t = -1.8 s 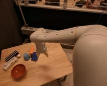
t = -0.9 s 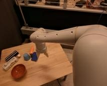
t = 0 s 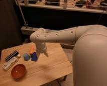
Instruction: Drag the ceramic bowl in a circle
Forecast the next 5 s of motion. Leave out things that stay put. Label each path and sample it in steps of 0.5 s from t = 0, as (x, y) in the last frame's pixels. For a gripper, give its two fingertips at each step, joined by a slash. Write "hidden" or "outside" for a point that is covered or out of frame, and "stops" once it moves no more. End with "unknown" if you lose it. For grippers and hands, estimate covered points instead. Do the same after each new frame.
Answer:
reddish-brown ceramic bowl: (19, 71) (19, 71) (19, 71) (19, 71) (19, 71) (19, 71) (19, 71) (19, 71) (18, 71) (15, 71) (10, 73)
robot's right gripper: (37, 56)/(48, 55) (37, 56)/(48, 55) (37, 56)/(48, 55) (37, 56)/(48, 55) (30, 59)/(40, 56) (18, 65)/(29, 60) (18, 68)/(28, 61) (21, 69)/(29, 63) (23, 67)/(25, 65) (22, 64)/(22, 64) (15, 70)/(16, 70)

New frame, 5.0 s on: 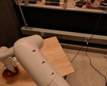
reddish-brown ceramic bowl: (10, 73) (12, 78) (15, 82) (25, 74) (29, 64) (25, 61) (18, 66) (12, 74) (9, 84) (14, 85) (23, 79)
robot's right gripper: (15, 70)/(16, 70) (13, 74)/(14, 73) (19, 76)/(19, 75) (30, 72)/(30, 71) (37, 57)/(37, 56) (29, 58)/(30, 57) (22, 61)/(23, 61) (15, 69)/(16, 68) (9, 78)/(9, 77) (16, 79)/(16, 78) (26, 73)/(26, 72)

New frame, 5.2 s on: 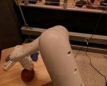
reddish-brown ceramic bowl: (28, 75) (30, 66) (21, 66) (15, 73) (20, 78) (26, 82) (33, 71) (27, 67) (20, 70) (12, 78) (13, 82)
robot's right gripper: (31, 69)/(31, 68) (34, 60)/(35, 59) (25, 60)/(26, 60) (16, 70)/(16, 69) (13, 81)/(14, 80) (29, 78)/(29, 77) (37, 67)/(37, 66) (33, 59)/(34, 58) (24, 64)/(24, 63) (15, 71)/(15, 70) (17, 78)/(17, 77)

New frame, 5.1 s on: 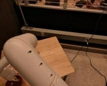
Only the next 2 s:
reddish-brown ceramic bowl: (14, 82) (23, 79) (30, 75) (27, 68) (25, 64)
robot's right gripper: (18, 79)/(18, 78) (28, 77)/(29, 76) (34, 69)/(35, 69) (32, 60)/(32, 60) (26, 60)/(27, 60)

